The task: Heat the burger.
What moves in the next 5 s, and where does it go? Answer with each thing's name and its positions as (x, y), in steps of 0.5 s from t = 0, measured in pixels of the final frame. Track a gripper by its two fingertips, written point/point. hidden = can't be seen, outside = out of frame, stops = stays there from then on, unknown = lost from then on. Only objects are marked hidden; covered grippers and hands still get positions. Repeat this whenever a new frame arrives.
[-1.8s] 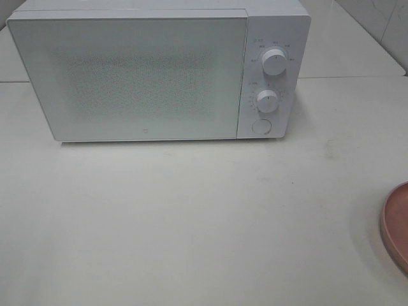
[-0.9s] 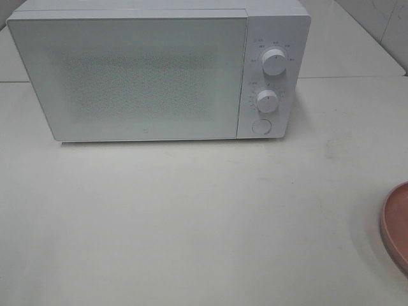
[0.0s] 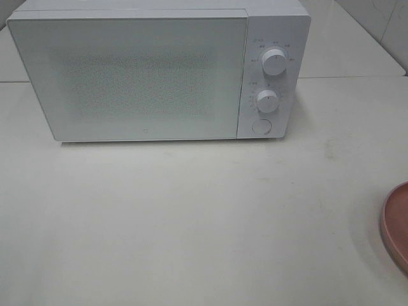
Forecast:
black robot gripper: outside (390, 108)/(394, 106) (374, 99)/(378, 96) (342, 105)/(346, 101) (308, 123)/(312, 119) (283, 152)/(287, 149) (277, 155)/(282, 153) (281, 155)/(284, 155) (285, 156)/(287, 158) (287, 155)/(287, 159) (278, 145)/(278, 150)

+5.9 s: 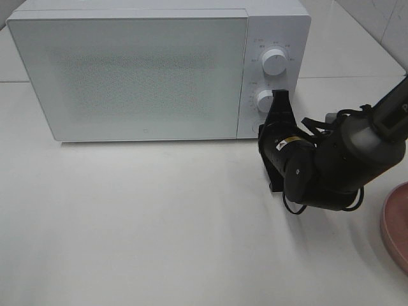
white microwave door: (135, 78) (135, 78) (130, 89) (120, 109) (99, 129) (88, 137) stops
black robot gripper: (263, 128)/(263, 133) (259, 126)/(259, 130) (258, 125)/(258, 129) (258, 125)/(258, 129) (258, 124)/(258, 128) (264, 126)/(264, 131) (268, 136)/(270, 140) (277, 167)/(283, 169) (286, 198)/(297, 197) (311, 214)/(330, 208) (340, 226)/(368, 216)

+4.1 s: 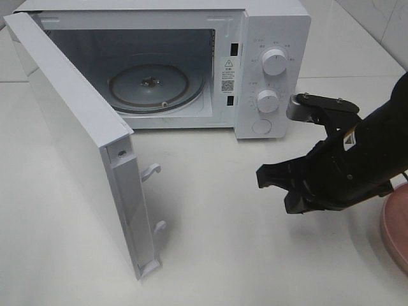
pink plate: (399, 227) (399, 227) (399, 227) (399, 227) (399, 227) (399, 227) (400, 227) (404, 227) (406, 223) (407, 215) hidden
black robot gripper: (288, 204)/(300, 203) (317, 216)/(337, 210) (346, 228)/(375, 217) (355, 234)/(392, 220) (352, 238)/(394, 223) (357, 247)/(397, 232) (374, 246)/(398, 239) (389, 243)/(397, 236) (391, 240)/(399, 234) (391, 233)/(399, 226) (396, 227)/(402, 220)

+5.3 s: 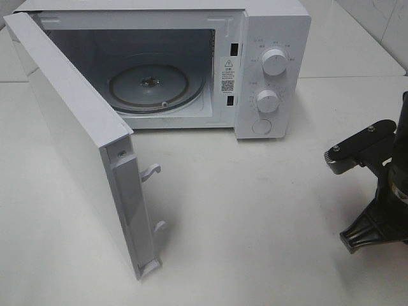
pink plate: hidden (404, 190) (391, 187) (370, 180) (336, 169) (301, 163) (266, 163) (248, 165) (242, 170) (232, 168) (218, 159)
burger with lettuce: hidden hidden hidden (371, 146) (329, 137) (287, 134) (245, 137) (226, 141) (218, 148) (208, 148) (197, 141)
black robot gripper: (399, 224)/(405, 217) (397, 220)/(402, 212) (385, 218)/(389, 210) (370, 214)/(373, 205) (347, 205)/(349, 196) (322, 200)/(324, 191) (298, 198)/(299, 189) (286, 198)/(288, 189) (285, 200)/(286, 191) (281, 195)/(283, 186) (274, 183)/(276, 174)

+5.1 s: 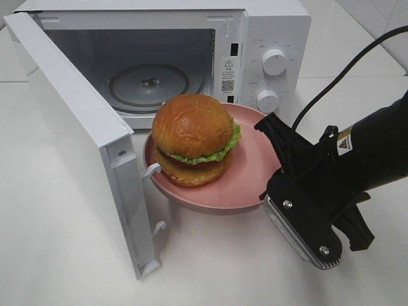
pink plate: (215, 157) (210, 146) (196, 142) (179, 133) (164, 120) (151, 109) (146, 101) (146, 95) (146, 89) (146, 82) (146, 82)
burger with lettuce: (194, 140) (190, 127) (173, 125) (157, 117) (142, 104) (130, 92) (126, 84) (127, 78) (127, 72) (129, 64) (130, 64)
black robot gripper: (273, 181)/(274, 172) (266, 169)/(268, 160) (249, 163)/(250, 154) (225, 151)/(226, 143) (203, 135)/(205, 127) (185, 121)/(186, 113) (175, 112)/(176, 105) (170, 107)/(171, 100) (166, 104)/(167, 96) (162, 99)/(164, 92) (161, 107)/(163, 87)

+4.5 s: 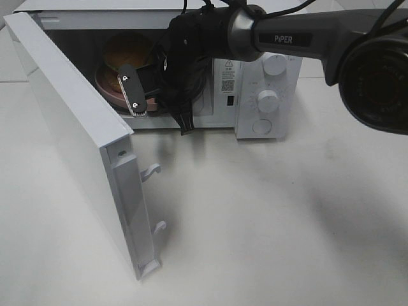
black robot gripper: (163, 99)/(164, 92) (161, 107)/(163, 88) (161, 118)/(164, 85) (168, 129)/(171, 86) (184, 140)/(187, 93) (212, 153)/(215, 102) (235, 162)/(241, 109) (251, 174)/(265, 122) (276, 196)/(304, 151) (317, 219)/(352, 175) outside

